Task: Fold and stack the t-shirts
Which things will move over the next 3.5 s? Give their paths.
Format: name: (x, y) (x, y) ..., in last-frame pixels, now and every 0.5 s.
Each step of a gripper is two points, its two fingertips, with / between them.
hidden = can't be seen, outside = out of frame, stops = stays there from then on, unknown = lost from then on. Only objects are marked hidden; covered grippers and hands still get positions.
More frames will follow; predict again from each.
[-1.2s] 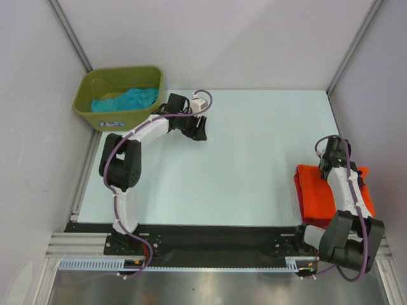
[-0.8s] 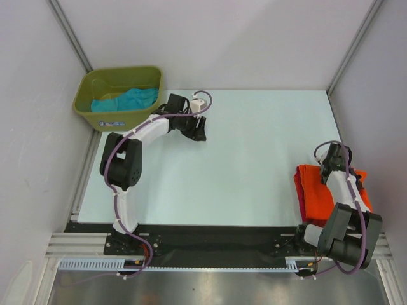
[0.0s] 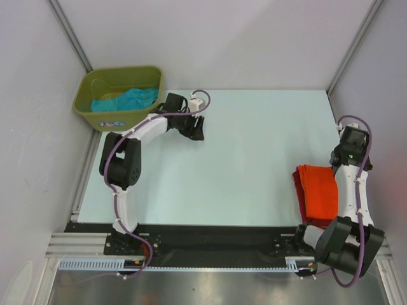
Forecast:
robot's left gripper: (196, 135)/(204, 139) (195, 134)/(202, 139) (192, 133)/(200, 138) (188, 130)/(196, 134) (182, 125)/(192, 131) (157, 112)/(173, 123) (145, 147)/(162, 158) (145, 150)/(162, 161)
robot's right gripper: (365, 169)/(370, 168) (354, 180)/(354, 180) (358, 187)/(358, 187) (364, 176)/(364, 176) (346, 135)/(361, 135) (303, 125)/(330, 126) (293, 137)/(317, 141) (292, 139)/(315, 144)

